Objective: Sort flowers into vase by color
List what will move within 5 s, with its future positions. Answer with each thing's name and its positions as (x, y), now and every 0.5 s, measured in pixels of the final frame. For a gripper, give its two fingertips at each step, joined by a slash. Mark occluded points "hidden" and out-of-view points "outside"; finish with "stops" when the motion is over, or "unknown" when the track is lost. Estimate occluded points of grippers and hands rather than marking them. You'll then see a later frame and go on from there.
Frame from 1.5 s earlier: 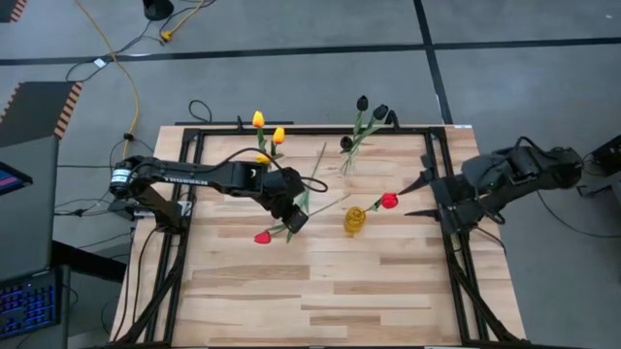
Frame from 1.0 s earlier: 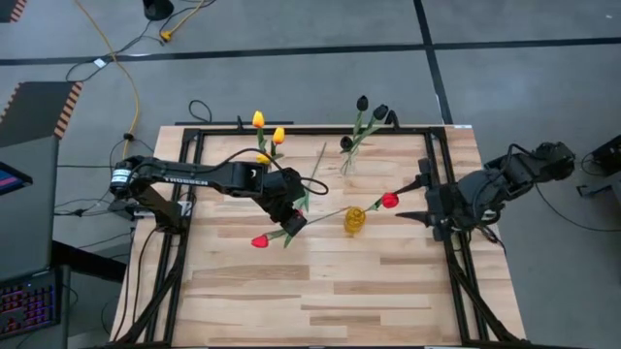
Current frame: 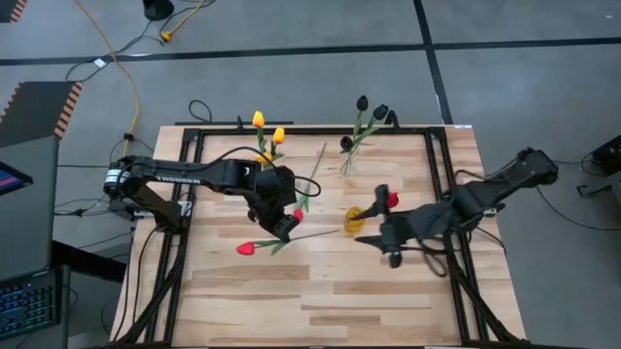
red tulip: (282, 241) (291, 238) (300, 235) (305, 233) (305, 233) (305, 232) (305, 231) (304, 231) (300, 223) (325, 201) (374, 200)
robot's left gripper: (288, 241)/(288, 241) (305, 236)/(305, 237) (311, 228)/(311, 228) (315, 228)/(315, 228) (315, 228)/(315, 228) (315, 228)/(315, 228) (314, 226)/(316, 227) (310, 219)/(312, 222) (289, 195)/(290, 199) (282, 185)/(284, 190) (288, 182)/(290, 188)
robot's right gripper: (358, 238)/(354, 218) (327, 238)/(325, 220) (321, 243)/(319, 224) (320, 236)/(319, 219) (320, 230)/(320, 222) (320, 228)/(320, 224) (320, 226)/(320, 225) (318, 226)/(318, 225) (313, 219)/(313, 217) (334, 198)/(334, 197) (365, 198)/(365, 197)

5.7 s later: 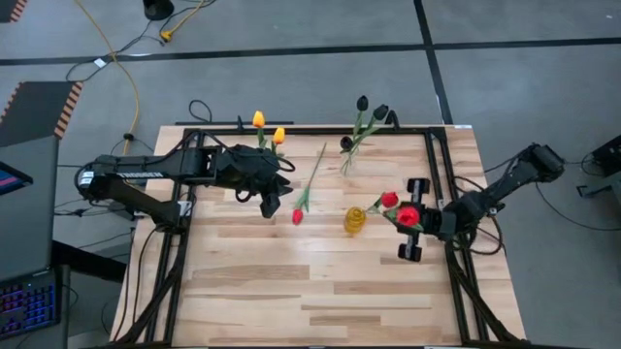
red tulip: (397, 218) (408, 251) (399, 227) (385, 212) (378, 210) (368, 207) (362, 206) (357, 204) (351, 197) stops
red tulip: (375, 207) (375, 207) (375, 207) (376, 204) (375, 203) (373, 199) (372, 197) (371, 195) stops
robot's right gripper: (386, 212)/(386, 211) (400, 245)/(400, 243) (392, 225)/(392, 225) (379, 208)/(379, 207) (374, 210)/(374, 209) (362, 203)/(363, 202) (356, 203)/(357, 201) (354, 204)/(355, 202) (353, 203)/(355, 195) (353, 206)/(357, 193) (358, 204)/(364, 191)

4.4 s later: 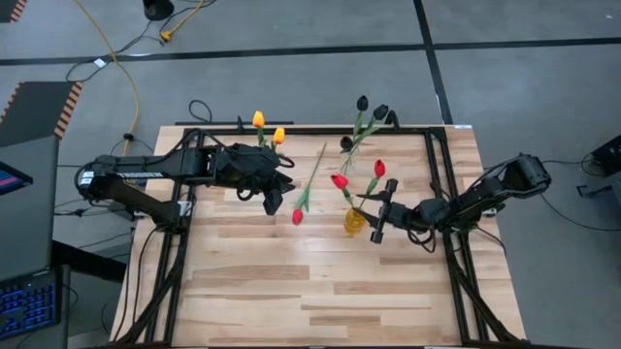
robot's left gripper: (292, 181)/(294, 187) (292, 182)/(294, 187) (292, 182)/(294, 187) (293, 182)/(296, 187) (308, 197)/(310, 202) (310, 196)/(313, 201) (312, 191)/(315, 196) (314, 186)/(318, 190) (315, 185)/(319, 189) (312, 185)/(316, 189) (314, 191)/(318, 194)
robot's right gripper: (352, 208)/(356, 195) (357, 206)/(362, 193) (364, 204)/(370, 191) (384, 200)/(391, 187) (386, 202)/(394, 189) stops

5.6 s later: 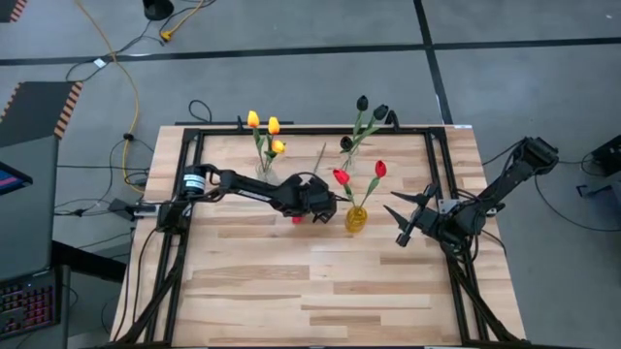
red tulip: (307, 188) (307, 188) (307, 188) (307, 188) (307, 189) (306, 193) (298, 205) (291, 219) (293, 230) (297, 241) (301, 250)
robot's left gripper: (315, 191)/(319, 195) (309, 181)/(313, 184) (308, 182)/(313, 185) (306, 185)/(310, 188) (308, 187)/(308, 188) (307, 195)/(307, 195) (299, 206)/(299, 206) (290, 215)/(290, 215) (295, 237)/(295, 237) (303, 245)/(303, 245) (310, 248)/(310, 248)
robot's right gripper: (384, 205)/(392, 192) (384, 205)/(392, 192) (384, 205)/(392, 192) (384, 205)/(392, 192) (384, 205)/(392, 192) (384, 205)/(392, 192) (384, 205)/(391, 192) (382, 217)/(386, 203) (385, 245)/(383, 229) (369, 263)/(367, 249) (340, 270)/(339, 257)

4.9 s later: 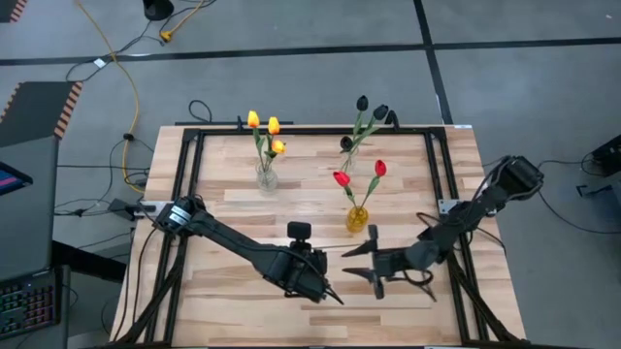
red tulip: (301, 249) (303, 251) (304, 252) (304, 252) (308, 253) (324, 255) (343, 246) (345, 236) (344, 238) (339, 239) (339, 239)
robot's left gripper: (308, 248)/(308, 248) (314, 250)/(314, 251) (316, 253)/(316, 253) (316, 253)/(316, 253) (319, 254)/(319, 260) (325, 255)/(325, 267) (304, 259)/(307, 271) (316, 260)/(323, 270) (337, 244)/(345, 253) (348, 233)/(356, 243) (344, 231)/(352, 239)
robot's right gripper: (345, 270)/(344, 256) (328, 267)/(327, 254) (323, 261)/(323, 249) (327, 256)/(327, 250) (327, 254)/(327, 253) (342, 255)/(342, 255) (364, 244)/(364, 243) (360, 236)/(360, 235) (354, 241)/(354, 241) (348, 239)/(349, 238) (348, 239)/(348, 238)

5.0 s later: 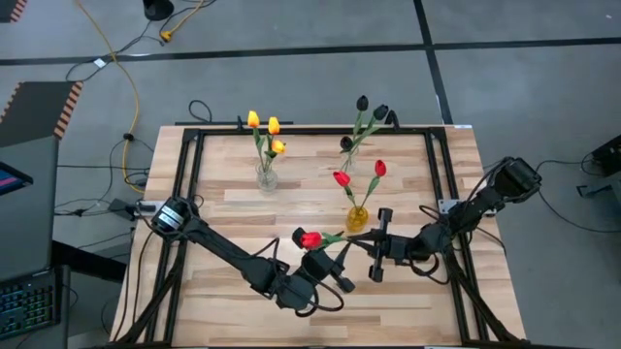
red tulip: (339, 239) (343, 244) (344, 239) (344, 234) (344, 229) (343, 224) (341, 211) (341, 203) (341, 203) (344, 199) (347, 200)
robot's left gripper: (344, 231)/(352, 239) (352, 237)/(353, 238) (354, 232)/(354, 232) (354, 223)/(354, 223) (352, 218)/(353, 218) (354, 216)/(354, 216) (354, 208)/(354, 208) (354, 202)/(354, 202) stops
robot's right gripper: (348, 239)/(348, 238) (348, 239)/(349, 236) (355, 234)/(360, 221) (373, 239)/(379, 224) stops

